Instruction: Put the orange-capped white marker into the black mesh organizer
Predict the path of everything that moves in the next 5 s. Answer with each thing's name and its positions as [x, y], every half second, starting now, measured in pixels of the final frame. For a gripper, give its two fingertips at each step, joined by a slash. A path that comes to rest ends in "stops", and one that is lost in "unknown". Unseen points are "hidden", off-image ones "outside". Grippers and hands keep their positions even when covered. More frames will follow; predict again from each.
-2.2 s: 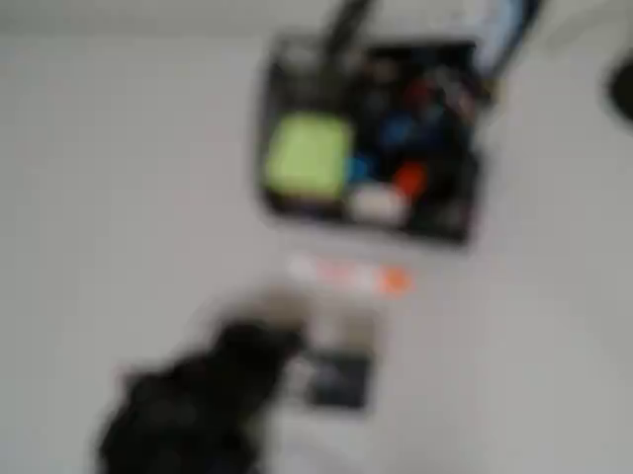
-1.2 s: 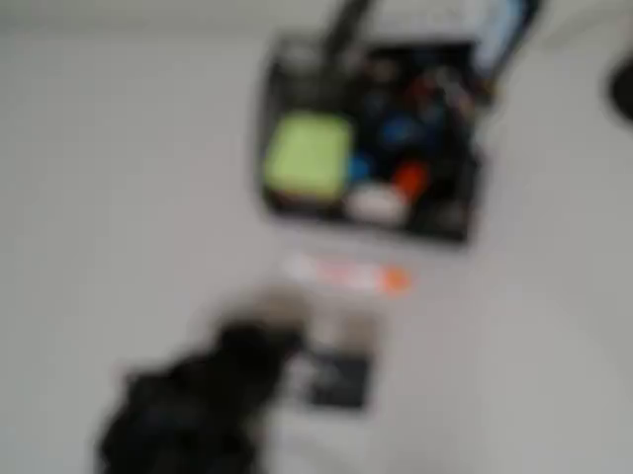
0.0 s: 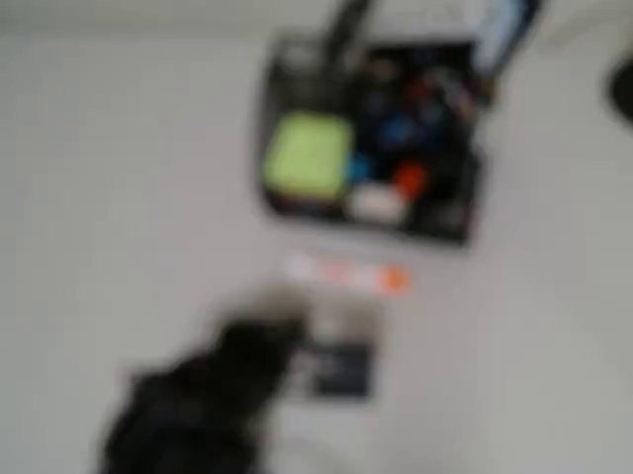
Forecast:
orange-capped white marker: [348, 274] [348, 274] [348, 275] [346, 277] hidden hidden hidden hidden [354, 131] hidden hidden
black robot gripper: [302, 323]/[302, 335] [317, 266]/[311, 296] [341, 236]/[331, 286] [339, 263]/[333, 288] [333, 182]/[343, 195] [340, 95]/[358, 104] [343, 92]/[363, 98] [343, 108]/[364, 113] [339, 120]/[364, 125] [319, 115]/[356, 129] [307, 199]/[331, 214]

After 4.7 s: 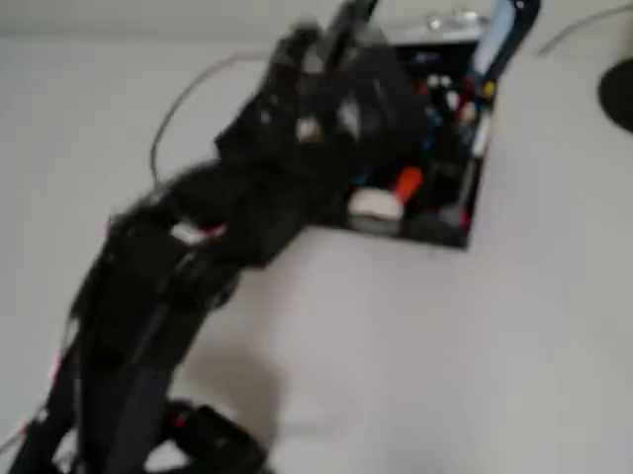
black robot gripper: [312, 113]/[352, 130] [305, 256]/[317, 270] [307, 328]/[307, 338] [311, 337]/[310, 347] stops

